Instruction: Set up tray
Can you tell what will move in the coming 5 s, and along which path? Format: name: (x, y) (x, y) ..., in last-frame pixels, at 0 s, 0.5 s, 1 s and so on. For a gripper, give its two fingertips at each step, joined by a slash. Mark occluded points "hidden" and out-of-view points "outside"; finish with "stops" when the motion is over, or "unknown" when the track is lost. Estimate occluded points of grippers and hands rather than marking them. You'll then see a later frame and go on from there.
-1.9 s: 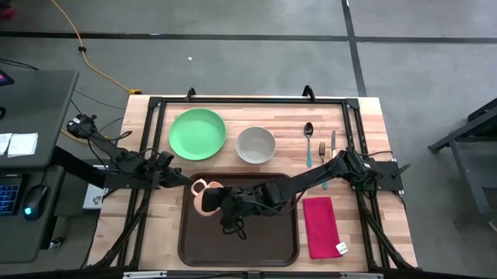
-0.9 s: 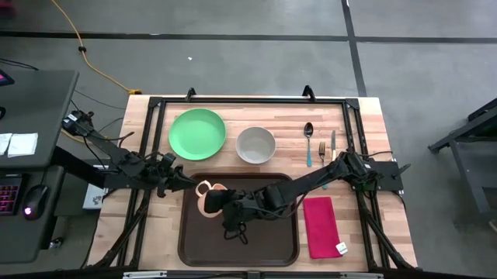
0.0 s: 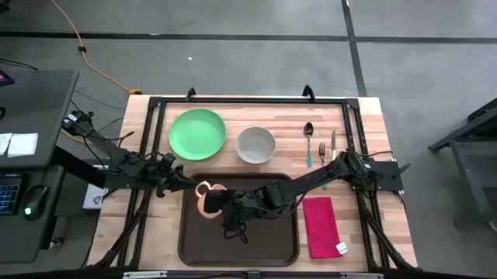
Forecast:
peach mug: (211, 199) (211, 199) (209, 198) (209, 201) (209, 200) (210, 199) (210, 199) (211, 199) (213, 195) (216, 188) (216, 185)
robot's right gripper: (210, 194)/(210, 194) (210, 195)/(210, 195) (208, 193)/(208, 193) (209, 196)/(209, 196) (209, 195)/(209, 195) (209, 194)/(209, 194) (211, 189)/(210, 189) (215, 179)/(213, 179) (222, 163)/(222, 162) (239, 186)/(239, 186) (239, 183)/(239, 182)

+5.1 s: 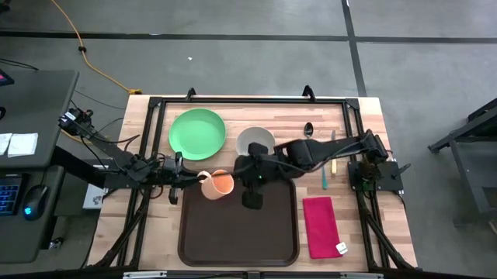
robot's left gripper: (202, 176)/(202, 179) (202, 176)/(201, 178) (201, 175)/(201, 177) (201, 175)/(201, 177) (201, 175)/(201, 177) (201, 175)/(201, 177) (201, 176)/(201, 178) (201, 176)/(200, 180) (200, 181)/(199, 186) (198, 186)/(196, 191) (191, 200)/(189, 204)
robot's right gripper: (237, 181)/(238, 180) (235, 173)/(236, 169) (230, 181)/(231, 176) (228, 175)/(229, 170) (224, 176)/(226, 172) (224, 173)/(224, 172) (224, 172)/(224, 172) (224, 172)/(224, 172) (225, 173)/(225, 173) (228, 175)/(228, 175) (226, 180)/(226, 180)

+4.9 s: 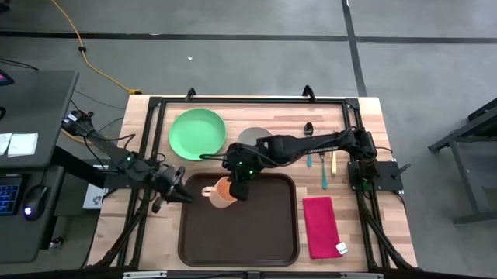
peach mug: (222, 192) (216, 186) (210, 180) (206, 176) (203, 177) (203, 180) (203, 186) (205, 191) stops
robot's left gripper: (192, 199)/(190, 203) (187, 200)/(185, 204) (181, 200)/(179, 204) (180, 199)/(179, 203) (174, 191)/(172, 194) (172, 187)/(171, 191) stops
robot's right gripper: (227, 180)/(227, 180) (221, 177)/(221, 177) (215, 169)/(215, 169) (215, 162)/(215, 162) (209, 165)/(209, 165) (208, 166)/(208, 166) (209, 175)/(209, 175) (209, 180)/(209, 180) stops

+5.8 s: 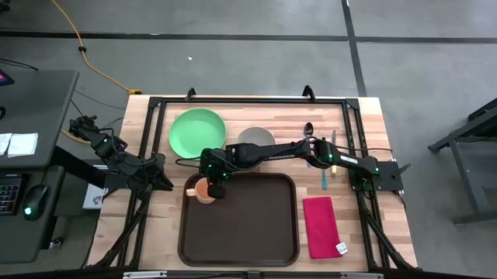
robot's right gripper: (207, 181)/(208, 179) (207, 181)/(207, 178) (204, 184)/(205, 178) (207, 180)/(208, 173) (221, 183)/(221, 177) (222, 189)/(223, 183) (216, 190)/(216, 184) (213, 189)/(214, 184) (213, 191)/(213, 185) (211, 192)/(211, 186) (222, 188)/(223, 182)

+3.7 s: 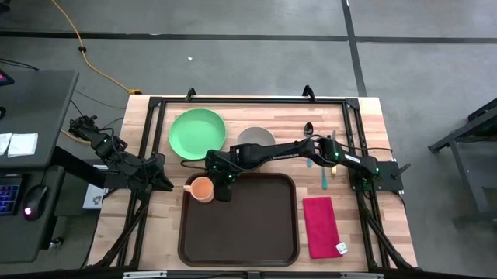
robot's left gripper: (173, 187)/(172, 190) (173, 187)/(172, 191) (173, 187)/(172, 190) (173, 187)/(172, 190) (173, 187)/(172, 191) (176, 187)/(174, 191) (180, 177)/(178, 182) (173, 148)/(173, 153) (170, 138)/(170, 144) stops
robot's right gripper: (214, 190)/(215, 184) (213, 192)/(214, 186) (213, 191)/(214, 185) (225, 187)/(226, 181) (224, 178)/(226, 172) (224, 166)/(225, 160) (234, 163)/(235, 156) (238, 160)/(239, 153) (240, 155)/(241, 148) (258, 136)/(260, 128) (269, 141)/(271, 133)

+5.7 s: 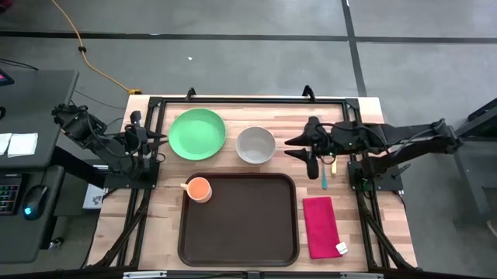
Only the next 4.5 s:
robot's left gripper: (168, 136)/(169, 141) (167, 135)/(169, 141) (173, 141)/(174, 147) (176, 148)/(177, 153) (176, 149)/(177, 154) (179, 146)/(181, 151) (190, 142)/(191, 147) (195, 140)/(195, 145) (184, 147)/(185, 151) (170, 138)/(172, 141)
robot's right gripper: (284, 152)/(285, 144) (294, 152)/(294, 145) (294, 155)/(294, 149) (294, 156)/(294, 149) (296, 156)/(297, 150) (308, 152)/(308, 146) (315, 149)/(316, 144) stops

